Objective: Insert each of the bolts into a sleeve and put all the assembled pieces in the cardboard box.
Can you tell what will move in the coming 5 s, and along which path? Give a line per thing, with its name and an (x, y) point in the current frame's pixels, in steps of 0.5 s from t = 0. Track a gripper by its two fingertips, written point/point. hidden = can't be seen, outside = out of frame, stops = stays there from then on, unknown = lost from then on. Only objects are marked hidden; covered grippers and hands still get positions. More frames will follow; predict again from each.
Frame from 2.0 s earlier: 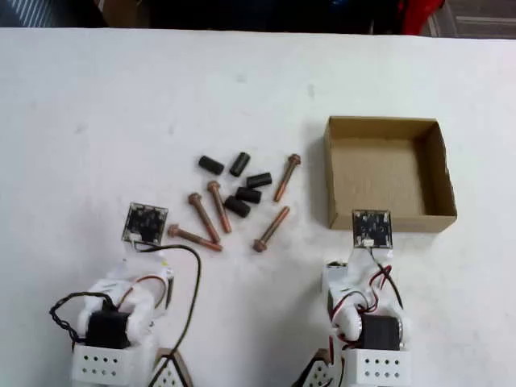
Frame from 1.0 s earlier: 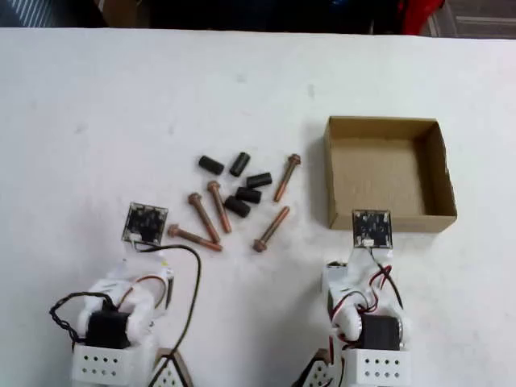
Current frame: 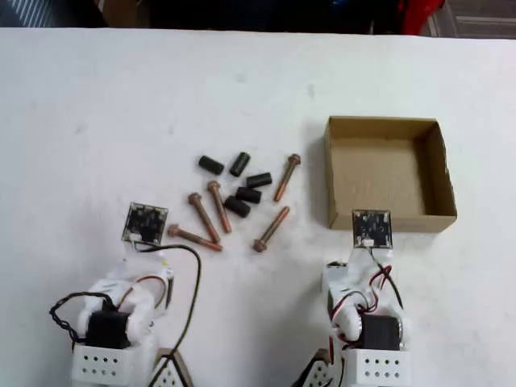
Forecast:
right gripper: (348, 264)/(339, 264) (348, 264)/(339, 264) (348, 264)/(339, 264) (348, 264)/(339, 264) (346, 263)/(337, 263) (317, 254)/(307, 255) (325, 232)/(317, 237) (328, 224)/(320, 231) (335, 218)/(328, 225) (345, 198)/(336, 205) (332, 176)/(321, 185)

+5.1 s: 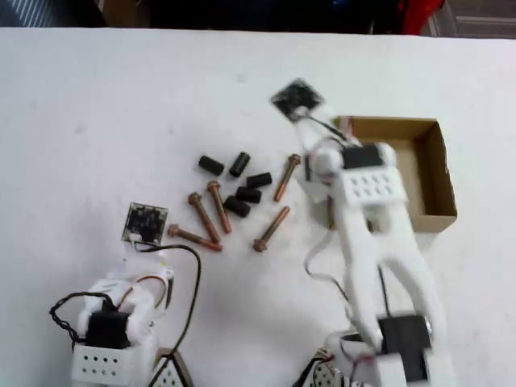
right gripper: (328, 172)/(317, 181) (276, 175)/(258, 188) (254, 183)/(233, 198) (249, 192)/(227, 206) (249, 197)/(227, 210) (250, 198)/(228, 210) (247, 198)/(228, 211) (245, 199)/(229, 211) (247, 198)/(233, 211) (262, 195)/(249, 208) (278, 191)/(266, 206)

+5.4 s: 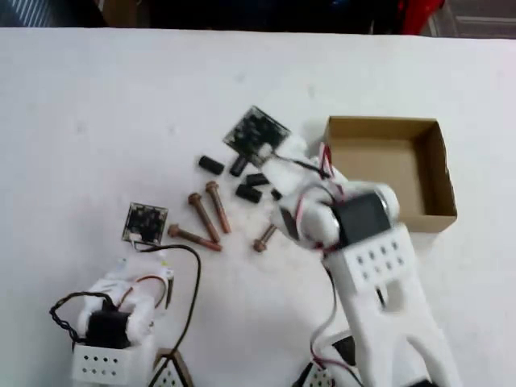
black sleeve: (284, 196) (289, 241) (288, 252) (288, 255) (288, 256) (288, 255) (291, 252) (293, 249) stops
left gripper: (156, 257)/(140, 255) (156, 257)/(140, 255) (145, 254)/(130, 252) (94, 234)/(84, 235) (70, 204)/(63, 203) (78, 179)/(70, 180) (116, 201)/(108, 203) (153, 224)/(146, 227) (183, 234)/(177, 238) (186, 231)/(180, 236) (199, 231)/(178, 242)
right gripper: (290, 189)/(279, 203) (295, 233)/(283, 244) (293, 244)/(281, 255) (293, 247)/(281, 258) (293, 248)/(281, 259) (293, 247)/(281, 258) (296, 244)/(283, 255) (298, 241)/(286, 252) stops

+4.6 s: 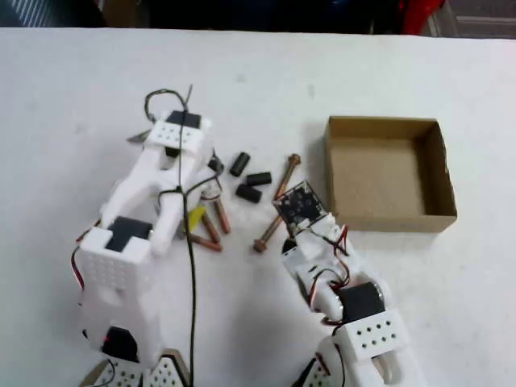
copper-coloured bolt: (194, 238) (194, 238) (194, 238) (194, 238) (194, 238) (192, 244) (190, 249) stops
left gripper: (186, 231)/(180, 236) (201, 231)/(177, 244) (201, 231)/(177, 245) (201, 230)/(177, 242) (201, 229)/(177, 241) (197, 231)/(172, 246) (193, 225)/(167, 251) (171, 241)/(152, 243) (142, 267)/(133, 234) (160, 274)/(153, 234) (177, 268)/(172, 235)

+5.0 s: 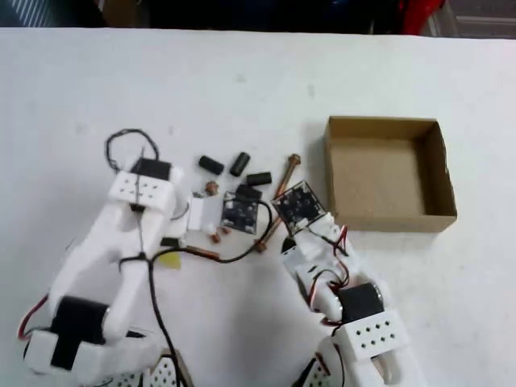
copper-coloured bolt: (190, 249) (190, 249) (192, 242) (191, 230) (183, 225) (175, 219) (169, 219) stops
copper-coloured bolt: (204, 217) (204, 217) (203, 212) (202, 204) stops
left gripper: (177, 268)/(172, 235) (185, 260)/(179, 232) (183, 249)/(179, 227) (177, 238)/(176, 224) (169, 232)/(169, 219) (161, 226)/(162, 213) (156, 225)/(156, 212) (155, 224)/(156, 211) (155, 212)/(152, 201) (162, 189)/(152, 181) (157, 189)/(148, 186)

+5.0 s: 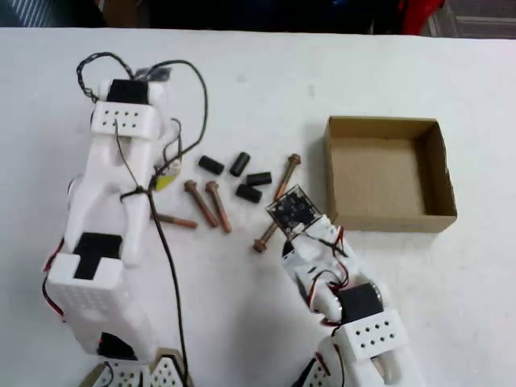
left gripper: (157, 189)/(148, 186) (166, 216)/(156, 214) (184, 203)/(174, 202) (178, 220)/(167, 220) (165, 213)/(151, 220) (172, 198)/(151, 223) (179, 184)/(151, 226) (171, 183)/(146, 227) (169, 187)/(146, 227) (169, 190)/(148, 228) (160, 208)/(149, 227)

